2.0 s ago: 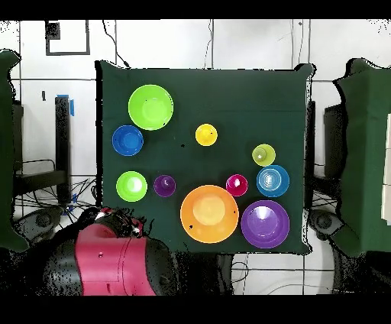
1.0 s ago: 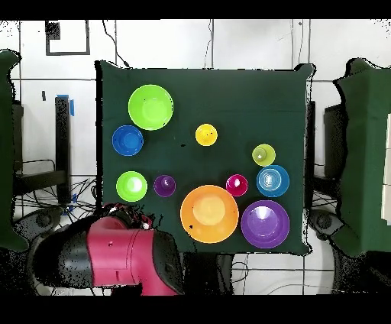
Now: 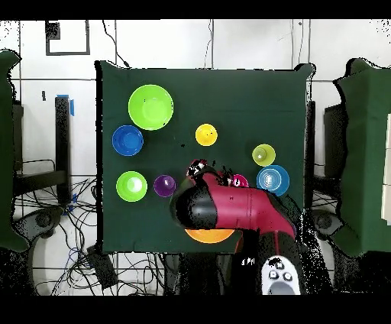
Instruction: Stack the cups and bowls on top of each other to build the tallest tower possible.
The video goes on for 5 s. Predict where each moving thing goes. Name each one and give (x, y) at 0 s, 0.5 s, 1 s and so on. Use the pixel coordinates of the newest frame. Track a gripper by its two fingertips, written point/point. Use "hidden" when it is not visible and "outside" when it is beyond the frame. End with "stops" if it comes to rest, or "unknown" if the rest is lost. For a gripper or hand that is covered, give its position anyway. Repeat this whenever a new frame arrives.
gripper: (210, 161)/(222, 167) (202, 166)/(213, 170) (190, 166)/(202, 170) (181, 173)/(193, 178) (184, 177)/(193, 186) (195, 170)/(203, 180) (197, 170)/(204, 180) (193, 160)/(200, 170) stops

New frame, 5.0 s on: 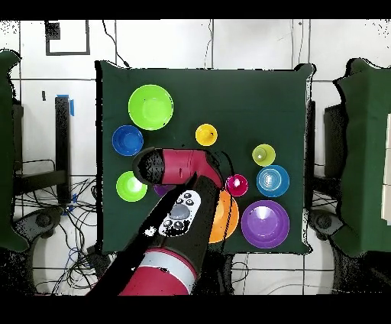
pink cup: (237, 185) (237, 185) (237, 185) (237, 185) (237, 185) (237, 185) (237, 185) (237, 185) (237, 185) (239, 175) (239, 157)
gripper: (192, 160)/(199, 170) (190, 159)/(197, 169) (190, 170)/(197, 180) (194, 177)/(200, 187) (195, 177)/(202, 187) (196, 175)/(202, 185) (198, 174)/(204, 183) (198, 174)/(204, 183) (198, 175)/(204, 184) (199, 182)/(199, 183) (197, 185)/(197, 185)

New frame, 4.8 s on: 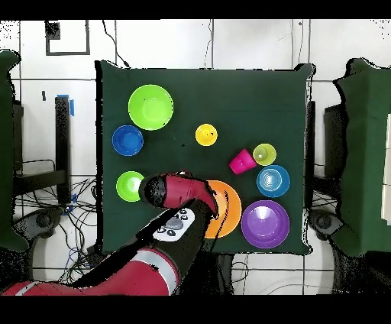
large orange bowl: (213, 209) (212, 208) (210, 207) (208, 205) (207, 201) (201, 195) (196, 186) (193, 173) (192, 163) (192, 159) (192, 158)
pink cup: (243, 161) (235, 151) (229, 147) (227, 146) (227, 146) (229, 147) (231, 148) (233, 149) (235, 151) (237, 153) (239, 157)
yellow cup: (206, 134) (206, 134) (206, 134) (206, 134) (206, 134) (206, 134) (206, 134) (207, 134) (208, 129) (210, 125) (214, 119)
purple cup: hidden hidden hidden hidden (164, 186) hidden hidden hidden hidden (152, 153) (152, 152)
gripper: (197, 185)/(197, 185) (196, 185)/(196, 185) (196, 181)/(196, 181) (197, 178)/(197, 178) (195, 175)/(195, 175) (188, 171)/(188, 171) (182, 163)/(182, 163) (180, 148)/(180, 148) (178, 136)/(178, 136) (180, 132)/(180, 132) (180, 131)/(180, 131)

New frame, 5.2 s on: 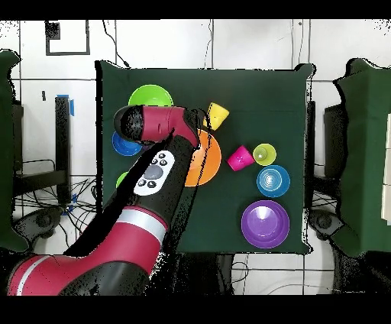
gripper: (180, 131)/(180, 131) (180, 131)/(180, 131) (181, 131)/(181, 131) (178, 126)/(185, 136) (179, 127)/(185, 136) (172, 128)/(179, 138) (160, 122)/(167, 132) (162, 124)/(169, 134) (176, 123)/(183, 134) (181, 127)/(188, 138) (182, 139)/(188, 150)

